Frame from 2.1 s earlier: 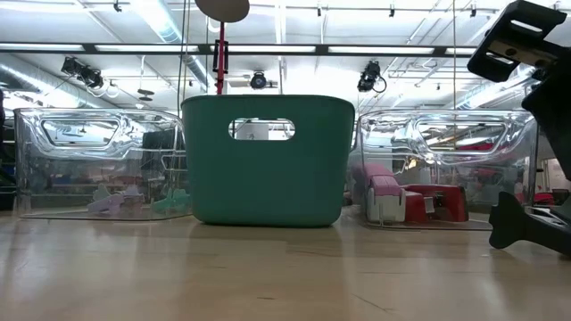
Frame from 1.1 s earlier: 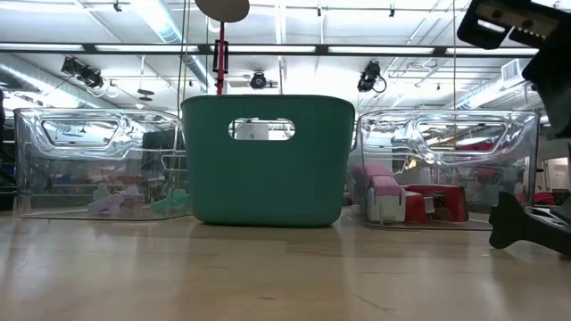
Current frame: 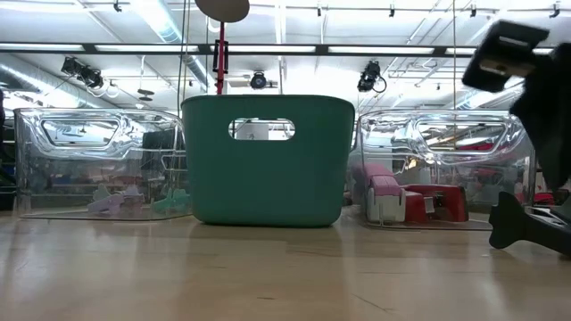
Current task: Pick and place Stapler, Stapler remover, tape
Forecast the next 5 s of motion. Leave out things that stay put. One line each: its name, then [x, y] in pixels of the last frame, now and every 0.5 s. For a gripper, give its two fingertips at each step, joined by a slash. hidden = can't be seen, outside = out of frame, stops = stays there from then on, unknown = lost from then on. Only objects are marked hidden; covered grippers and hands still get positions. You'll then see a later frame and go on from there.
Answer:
black staple remover: [534, 226] [534, 226] [529, 225] [469, 77] hidden hidden hidden hidden hidden hidden hidden
robot's right gripper: outside/[561, 185] outside/[564, 212] outside [501, 85]/[500, 85] outside outside outside outside outside outside outside

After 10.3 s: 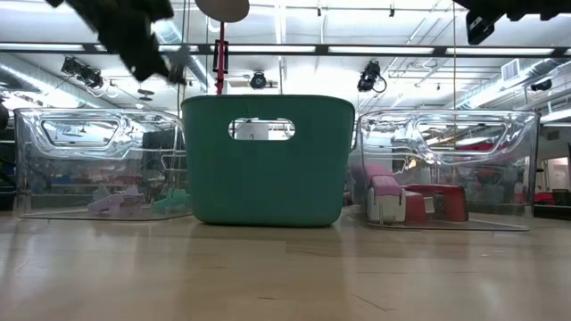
black staple remover: [173, 65] [160, 133] [155, 183] [155, 187] stops
robot's left gripper: [170, 74]/[170, 74] [151, 134]/[151, 134] [163, 129]/[163, 128] [167, 129]/[166, 124] [193, 97]/[193, 90] [203, 75]/[203, 74] [204, 55]/[204, 55] [172, 74]/[172, 74] [149, 69]/[149, 69] [142, 82]/[142, 82] [141, 84]/[141, 84]

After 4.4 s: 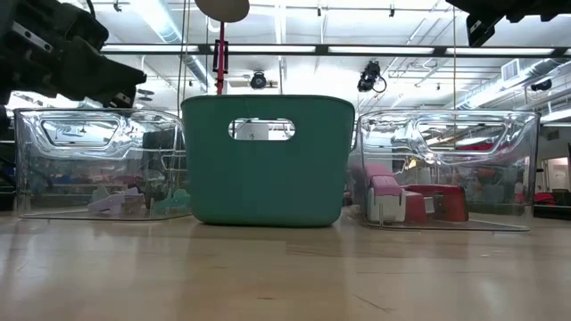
robot's left gripper: [143, 77]/[143, 77] [139, 89]/[139, 89] [143, 75]/[143, 75] [141, 76]/[140, 75] [138, 68]/[136, 67] stops
robot's right gripper: outside/[445, 0] outside/[445, 1] outside/[445, 0] outside outside outside outside outside [461, 5]/[459, 6] [463, 19]/[462, 20] [462, 25]/[460, 27]

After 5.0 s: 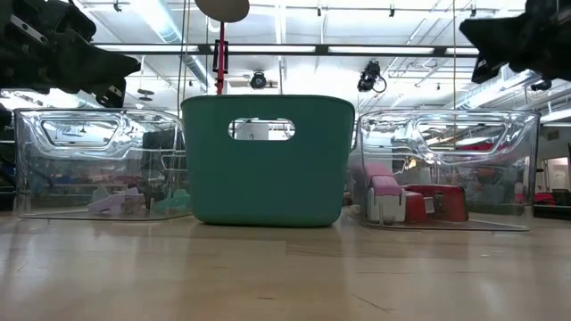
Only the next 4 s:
robot's right gripper: [462, 25]/[460, 27] [457, 69]/[455, 70] [453, 80]/[451, 81] stops

